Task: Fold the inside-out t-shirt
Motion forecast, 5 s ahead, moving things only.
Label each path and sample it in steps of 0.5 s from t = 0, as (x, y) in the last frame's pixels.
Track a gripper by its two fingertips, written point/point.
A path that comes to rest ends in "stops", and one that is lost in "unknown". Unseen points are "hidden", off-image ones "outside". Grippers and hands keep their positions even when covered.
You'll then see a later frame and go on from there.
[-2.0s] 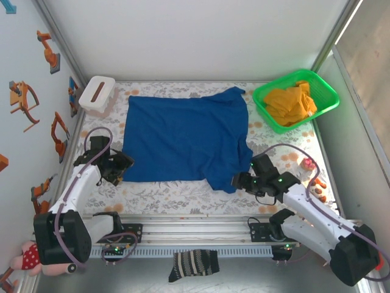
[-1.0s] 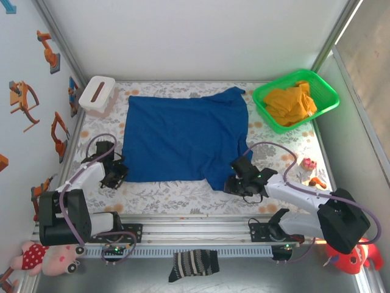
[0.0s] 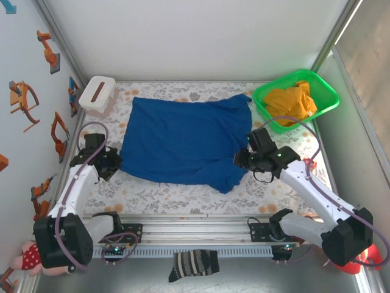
blue t-shirt: (187, 142) (187, 143) (187, 143) (186, 142) (186, 142) (186, 142) (186, 142) (189, 140) (195, 146) (194, 150) (193, 150)
robot's left gripper: (116, 165)/(116, 165) (117, 166)/(117, 166) (117, 165)/(117, 165) (117, 165)/(117, 165) (117, 165)/(117, 165) (117, 165)/(117, 165) (117, 165)/(117, 165) (110, 161)/(110, 161) (108, 159)/(108, 159) (111, 155)/(111, 155) (124, 145)/(124, 145)
robot's right gripper: (237, 160)/(244, 162) (246, 188)/(249, 189) (231, 174)/(233, 175) (214, 153)/(218, 154) (226, 174)/(233, 175) (223, 172)/(231, 172) (229, 173)/(229, 173) (261, 174)/(261, 174) (279, 169)/(279, 169) (268, 166)/(268, 166) (258, 152)/(258, 152)

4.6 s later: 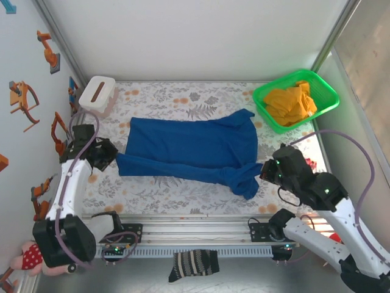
robot's left gripper: (114, 154)/(114, 154) (127, 142)/(128, 142) (118, 142)/(128, 134) (127, 166)/(138, 157) (128, 167)/(138, 159) (122, 159)/(133, 150) (121, 172)/(133, 162) (124, 177)/(125, 176) (113, 153)/(113, 153) (118, 170)/(127, 160) (122, 174)/(132, 164)
robot's right gripper: (266, 167)/(266, 167) (257, 149)/(257, 149) (235, 144)/(242, 147) (231, 162)/(232, 162) (233, 125)/(233, 125) (241, 146)/(249, 149) (243, 174)/(251, 177) (245, 175)/(245, 175) (259, 150)/(259, 150) (259, 165)/(259, 165) (258, 164)/(258, 164)

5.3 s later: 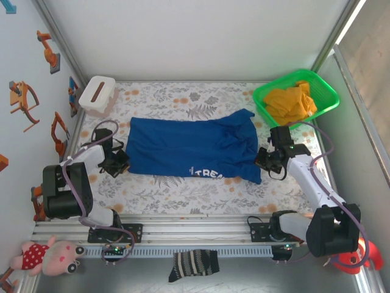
blue t-shirt: (195, 147) (190, 146) (185, 154) stops
robot's left gripper: (127, 168)/(127, 168) (114, 157)/(114, 157) (113, 174)/(113, 173) (101, 160)/(111, 148) (119, 168)/(129, 158) (119, 175)/(130, 165) (119, 176)/(130, 165) (117, 168)/(128, 157) (118, 173)/(129, 162) stops
robot's right gripper: (258, 164)/(258, 164) (258, 158)/(258, 158) (251, 186)/(251, 187) (244, 148)/(249, 150) (219, 139)/(225, 139) (221, 144)/(221, 144) (220, 128)/(225, 128) (237, 147)/(241, 148) (240, 149)/(245, 150) (242, 147)/(242, 147) (242, 130)/(247, 132)

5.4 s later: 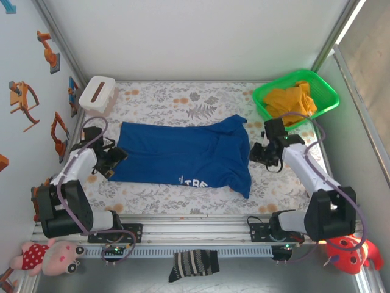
robot's left gripper: (113, 171)/(124, 159) (115, 177)/(125, 164) (119, 183)/(128, 171) (123, 178)/(123, 178) (118, 182)/(122, 176) (105, 146)/(116, 135) (116, 128)/(127, 122) (120, 130)/(132, 126) (118, 127)/(131, 123) (122, 125)/(133, 123) (129, 120)/(129, 120)
robot's right gripper: (252, 158)/(258, 160) (243, 186)/(250, 188) (245, 193)/(245, 193) (257, 181)/(257, 181) (260, 186)/(263, 188) (244, 137)/(253, 139) (229, 130)/(237, 131) (225, 130)/(232, 131) (227, 129)/(227, 129) (226, 125)/(226, 125) (229, 118)/(229, 118)

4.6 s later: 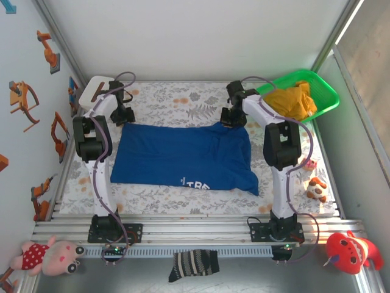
robot's left gripper: (125, 124)/(132, 123) (128, 116)/(128, 116) (125, 115)/(125, 115) (120, 126)/(120, 126) (111, 146)/(120, 140) (116, 132)/(127, 124) (129, 140)/(139, 134) (128, 145)/(139, 139) (128, 145)/(139, 139) (126, 133)/(137, 127) (132, 145)/(143, 139)
robot's right gripper: (226, 125)/(226, 125) (230, 114)/(230, 114) (233, 115)/(233, 116) (226, 138)/(226, 138) (218, 151)/(225, 153) (243, 151)/(250, 154) (237, 153)/(244, 155) (240, 148)/(240, 148) (247, 153)/(247, 153) (249, 156)/(252, 158) (231, 160)/(234, 161)

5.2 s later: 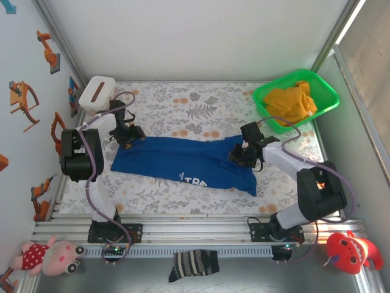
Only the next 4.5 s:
blue t-shirt: (185, 162) (185, 162) (185, 161) (185, 161) (200, 159) (200, 159) (180, 156) (169, 155) (162, 155) (159, 153)
robot's left gripper: (132, 145)/(143, 139) (129, 136)/(140, 130) (129, 138)/(140, 131) (128, 139)/(139, 133) (135, 151)/(146, 146) (137, 148)/(148, 143) (138, 149)/(149, 144) (140, 146)/(152, 141) (137, 135)/(148, 128) (137, 145)/(148, 139)
robot's right gripper: (231, 159)/(237, 162) (239, 151)/(255, 158) (233, 157)/(247, 164) (230, 160)/(230, 161) (249, 150)/(249, 150) (247, 148)/(247, 149) (209, 137)/(210, 138) (167, 143)/(168, 143) (160, 140)/(161, 140) (159, 130)/(160, 130)

